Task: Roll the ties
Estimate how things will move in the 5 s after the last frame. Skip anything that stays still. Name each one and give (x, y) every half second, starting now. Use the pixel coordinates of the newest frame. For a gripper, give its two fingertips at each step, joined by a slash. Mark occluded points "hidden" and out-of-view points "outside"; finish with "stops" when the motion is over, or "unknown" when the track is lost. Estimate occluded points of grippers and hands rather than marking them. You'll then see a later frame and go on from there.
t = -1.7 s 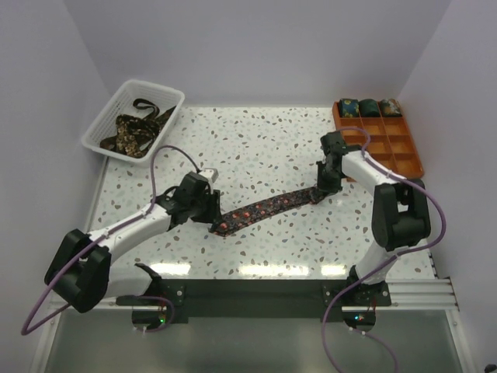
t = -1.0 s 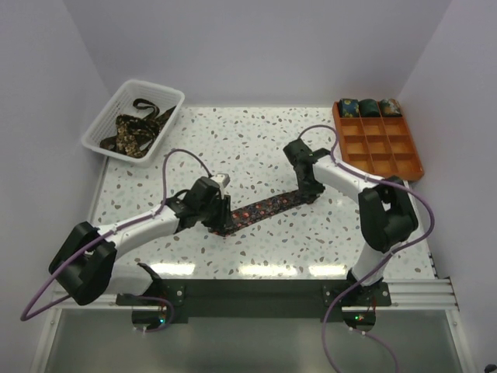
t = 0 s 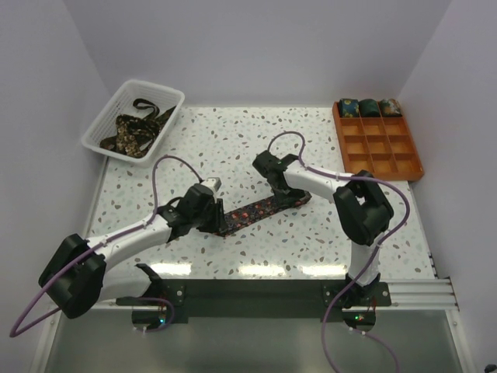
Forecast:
robot's left gripper: (220, 226)/(227, 226) (219, 227)/(226, 228) (219, 227)/(226, 227) (219, 227)/(226, 227) (219, 227)/(226, 228) (222, 223)/(229, 224) (271, 167)/(277, 167) (289, 170)/(294, 171) (294, 176)/(298, 177) (295, 179)/(298, 179) (297, 180)/(299, 180)
robot's right gripper: (290, 203)/(300, 199) (282, 204)/(293, 200) (284, 191)/(299, 188) (306, 187)/(324, 196) (297, 185)/(311, 193) (299, 191)/(313, 198) (307, 202)/(311, 203) (308, 210)/(308, 210) (305, 210)/(305, 210) (302, 208)/(302, 208) (299, 203)/(299, 203)

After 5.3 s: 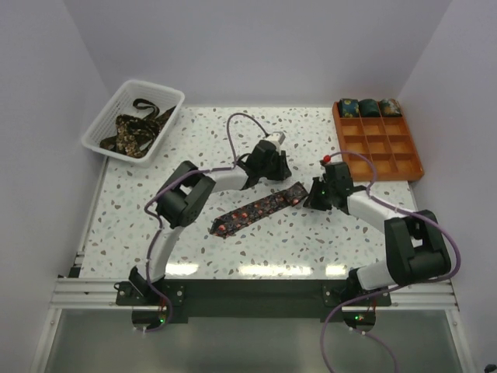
robot's left gripper: (286, 173)/(291, 173) (264, 170)/(270, 170) (236, 203)/(240, 203) (231, 207)/(235, 207) (227, 210)/(231, 211) (266, 197)/(271, 197) (298, 195)/(301, 195) (295, 196)/(298, 196) (290, 200)/(293, 200) (281, 203)/(284, 203) (279, 203)/(281, 203)
robot's right gripper: (304, 205)/(305, 205) (298, 210)/(298, 210) (292, 210)/(292, 210) (291, 208)/(292, 208) (292, 208)/(297, 208) (315, 180)/(323, 183) (312, 188)/(318, 190) (308, 186)/(313, 188) (304, 184)/(308, 185) (300, 185)/(302, 186) (293, 186)/(296, 186)

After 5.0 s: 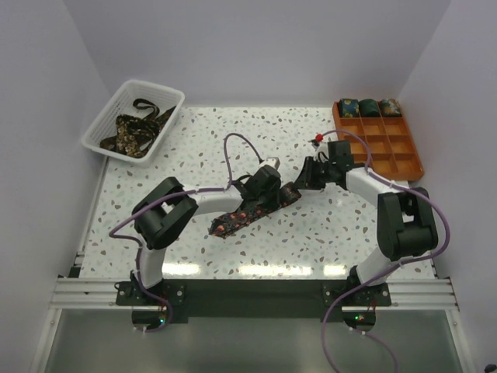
dark floral tie: (255, 209) (253, 210) (251, 211) (249, 211) (249, 211) (247, 212) (245, 212) stops
robot's left gripper: (278, 203)/(281, 203) (277, 203)/(279, 203) (267, 199)/(274, 199) (273, 198)/(281, 197) (274, 200)/(275, 200) (266, 205)/(267, 205) (265, 205)/(266, 205) (262, 206)/(265, 206) (255, 207)/(263, 206) (256, 203)/(265, 201) (258, 206)/(261, 205)
robot's right gripper: (293, 186)/(295, 186) (287, 190)/(290, 190) (283, 190)/(286, 191) (282, 192)/(284, 192) (281, 191)/(290, 191) (282, 191)/(291, 192) (278, 192)/(281, 193) (272, 198)/(273, 198) (271, 199)/(272, 199) stops

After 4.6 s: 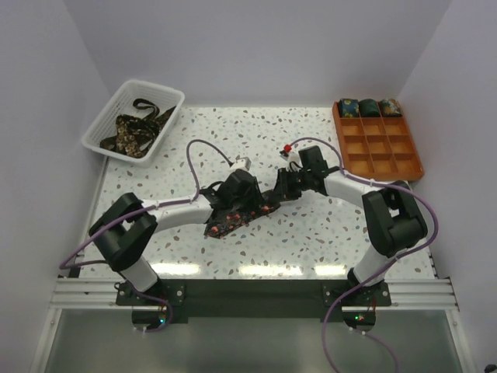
robot's left gripper: (257, 204)/(265, 202) (257, 207)/(259, 207) (248, 211)/(251, 210) (248, 211)/(252, 210) (245, 209)/(253, 207) (246, 205)/(255, 203) (240, 211)/(250, 209) (239, 218)/(243, 217) (246, 215)/(249, 214) (249, 212)/(253, 212) (243, 206)/(250, 205)
robot's right gripper: (269, 201)/(270, 201) (268, 198)/(274, 198) (268, 196)/(274, 196) (266, 201)/(267, 201) (264, 201)/(264, 201) (260, 203)/(260, 202) (259, 203)/(261, 203) (260, 203)/(267, 202) (272, 191)/(279, 190) (272, 194)/(278, 193) (270, 197)/(276, 196)

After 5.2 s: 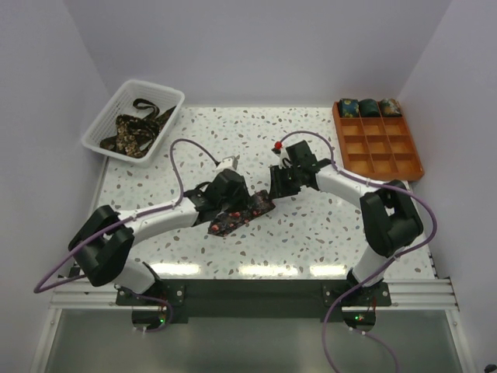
dark floral tie: (242, 212) (242, 212) (242, 212) (241, 213) (240, 214) (240, 213) (241, 213) (247, 210) (256, 207) (259, 206) (261, 205)
robot's left gripper: (244, 203)/(252, 202) (251, 207)/(261, 205) (256, 206)/(260, 205) (252, 209)/(252, 209) (245, 212)/(245, 212) (244, 214)/(245, 213) (244, 214)/(248, 213) (236, 211)/(244, 208) (228, 214)/(236, 212) (241, 210)/(245, 209) (239, 217)/(245, 215)
robot's right gripper: (269, 197)/(275, 196) (269, 198)/(275, 197) (268, 198)/(274, 197) (265, 194)/(273, 192) (260, 199)/(269, 197) (255, 207)/(267, 205) (257, 210)/(258, 210) (268, 205)/(271, 204) (276, 200)/(279, 199) stops

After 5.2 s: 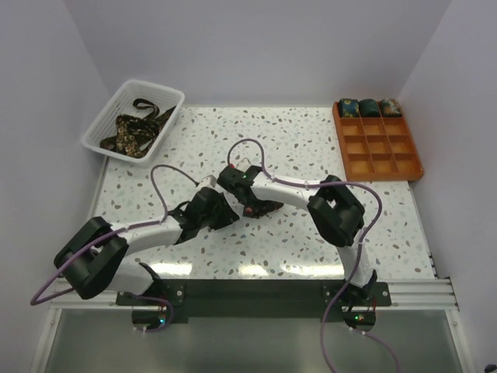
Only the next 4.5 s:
robot's left gripper: (233, 219)/(238, 217) (213, 216)/(219, 214) (199, 221)/(205, 218) (200, 225)/(205, 222) (232, 222)/(238, 220) (256, 211)/(262, 210) (242, 197)/(253, 195) (249, 180)/(257, 179) (256, 188)/(262, 188) (257, 190)/(263, 189)
robot's right gripper: (273, 198)/(275, 196) (265, 203)/(269, 198) (259, 212)/(267, 203) (246, 208)/(263, 193) (283, 178)/(301, 174) (284, 186)/(289, 185) (284, 196)/(290, 196) (277, 217)/(282, 216) (272, 212)/(276, 212) (270, 212)/(273, 212)

